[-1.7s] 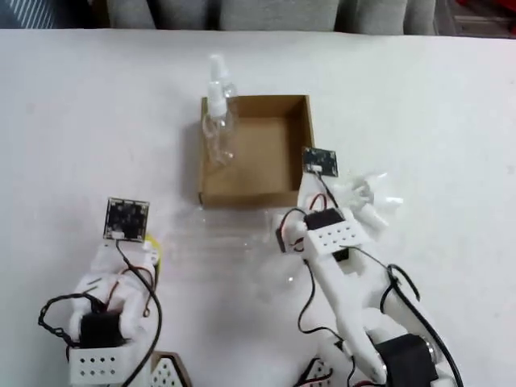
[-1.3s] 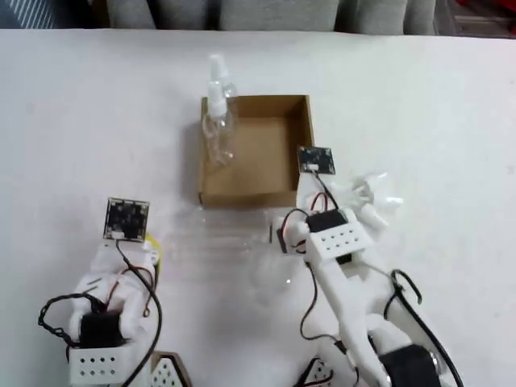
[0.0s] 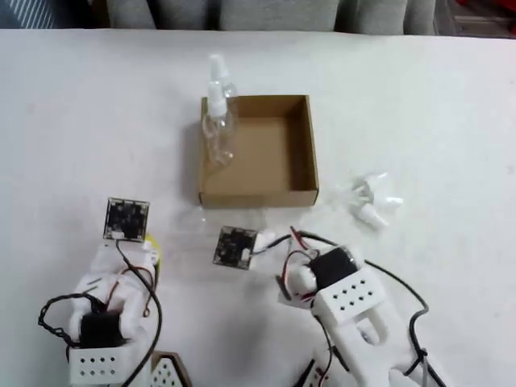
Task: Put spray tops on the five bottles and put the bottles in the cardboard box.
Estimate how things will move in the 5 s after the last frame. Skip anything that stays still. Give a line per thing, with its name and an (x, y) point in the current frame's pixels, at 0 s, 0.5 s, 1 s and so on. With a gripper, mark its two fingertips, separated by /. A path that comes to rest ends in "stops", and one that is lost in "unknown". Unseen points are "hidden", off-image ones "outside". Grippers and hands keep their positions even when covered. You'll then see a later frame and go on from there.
left gripper: (139, 231)/(150, 235) (139, 232)/(151, 237) (141, 231)/(150, 237) (172, 219)/(180, 228) (224, 243)/(226, 257) (255, 259)/(250, 280) (279, 269)/(268, 299) (300, 272)/(283, 307) (315, 276)/(300, 312) (321, 279)/(308, 314) (320, 280)/(308, 313)
right gripper: (289, 290)/(302, 263) (343, 270)/(360, 248) (426, 289)/(450, 289) (468, 313)/(488, 321) stops

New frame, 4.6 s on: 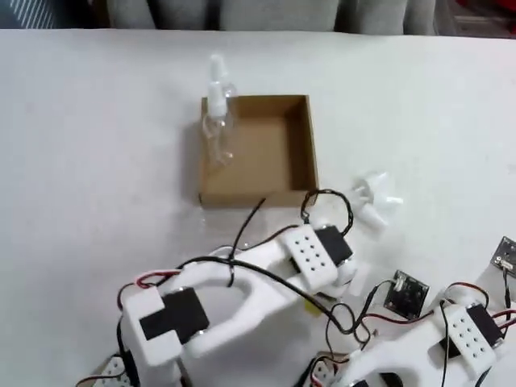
clear plastic bottle: hidden hidden hidden hidden hidden hidden (173, 218) (158, 219) (138, 220) (118, 221) (114, 222)
left gripper: (322, 279)/(310, 314) (319, 280)/(307, 312) (317, 281)/(305, 311) (316, 276)/(307, 309) (320, 245)/(323, 277) (295, 221)/(312, 250) (198, 197)/(233, 211) (155, 194)/(195, 203) (129, 198)/(170, 204) (104, 201)/(146, 205) (98, 204)/(142, 208)

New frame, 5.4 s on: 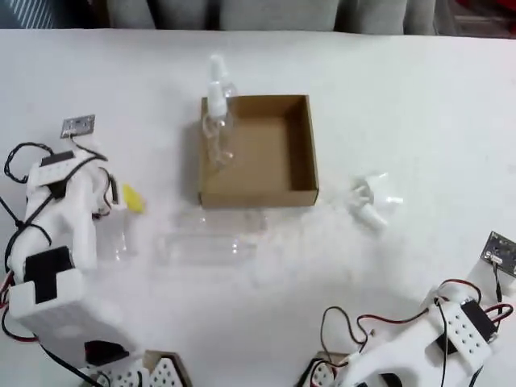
clear plastic bottle: (113, 223) (123, 218) (129, 217) (129, 223) (130, 229) stops
left gripper: (98, 206)/(143, 211) (107, 203)/(148, 208) (113, 202)/(151, 206) (114, 206)/(151, 212) (115, 211)/(152, 219) (118, 211)/(155, 221) stops
right gripper: (460, 308)/(480, 316) (459, 307)/(479, 315) (443, 282)/(465, 289) (404, 220)/(432, 224) (377, 180)/(406, 184) (365, 175)/(394, 185) (361, 175)/(387, 188) (361, 177)/(385, 192) (362, 178)/(384, 192) (364, 178)/(381, 190) (377, 166)/(395, 177)

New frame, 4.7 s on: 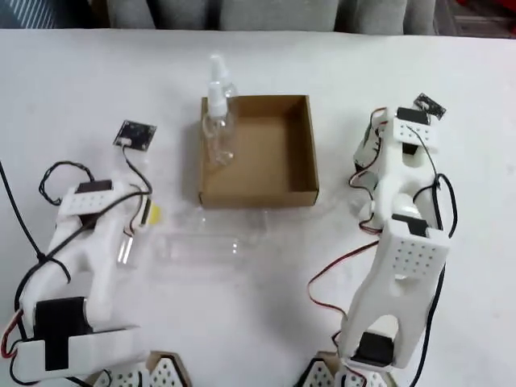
clear plastic bottle: (132, 230) (133, 224) (111, 176) (161, 173) (181, 191) (181, 199) stops
white spray top: hidden hidden hidden (434, 133) (414, 81) (288, 42) (220, 49) (202, 68) (197, 91) (192, 115) (187, 141)
left gripper: (119, 211)/(156, 222) (119, 208)/(157, 217) (93, 153)/(138, 153) (145, 152)/(192, 160) (165, 169)/(212, 182) (164, 177)/(213, 189) (169, 179)/(215, 192) stops
right gripper: (367, 177)/(383, 189) (384, 158)/(402, 168) (398, 160)/(418, 168) (419, 133)/(445, 139) (393, 79)/(429, 82) (266, 44)/(304, 37) (197, 52)/(236, 40) (181, 70)/(217, 58) (178, 92)/(210, 79) (174, 116)/(203, 103) (170, 146)/(197, 134)

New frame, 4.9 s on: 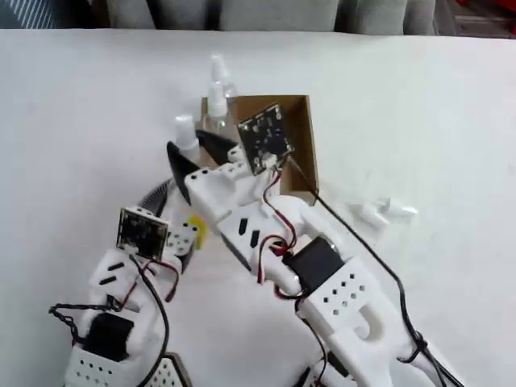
clear plastic bottle: (184, 202) (184, 202) (184, 202) (185, 202) (185, 202) (185, 202) (188, 192) (192, 182) (196, 172) (198, 187) (199, 201)
white spray top: (186, 137) (189, 156) (192, 158) (194, 160) (193, 159) (185, 157) (185, 144) (186, 130) (187, 117) (188, 136) (186, 154)
left gripper: (170, 179)/(214, 194) (169, 180)/(214, 195) (170, 179)/(214, 193) (171, 179)/(215, 191) (171, 179)/(216, 190) (169, 180)/(213, 193) (171, 169)/(218, 180) (174, 159)/(223, 166) (177, 148)/(227, 152) (178, 163)/(230, 170) (177, 175)/(231, 186)
right gripper: (169, 143)/(197, 130) (171, 161)/(198, 149) (198, 163)/(227, 145) (218, 154)/(241, 139) (223, 137)/(231, 135) (203, 149)/(211, 146) (201, 179)/(209, 174) (198, 209)/(206, 202) (196, 239)/(204, 231) (196, 243)/(204, 234) (197, 246)/(205, 236)

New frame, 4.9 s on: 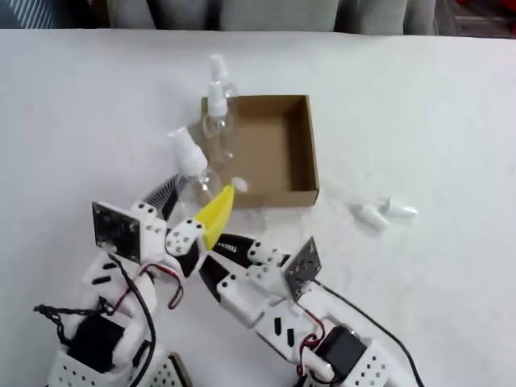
clear plastic bottle: (200, 200) (197, 203) (193, 216) (190, 192) (188, 204) (190, 212) (198, 195) (208, 172) (214, 164) (216, 143) (216, 148)
white spray top: (188, 152) (181, 163) (188, 175) (165, 156) (162, 165) (170, 176) (183, 158) (197, 132) (210, 124) (202, 102) (203, 110)
left gripper: (178, 174)/(232, 185) (173, 180)/(228, 189) (176, 185)/(226, 202) (160, 169)/(216, 172) (158, 181)/(217, 186) (161, 186)/(220, 194) (172, 169)/(228, 177) (185, 148)/(237, 154) (198, 143)/(244, 148) (197, 123)/(239, 127) (197, 130)/(239, 132)
right gripper: (197, 246)/(205, 236) (197, 247)/(205, 237) (192, 256)/(201, 241) (194, 251)/(201, 239) (192, 259)/(199, 245) (194, 254)/(202, 241) (233, 229)/(240, 222) (280, 201)/(286, 199) (290, 204)/(298, 202) stops

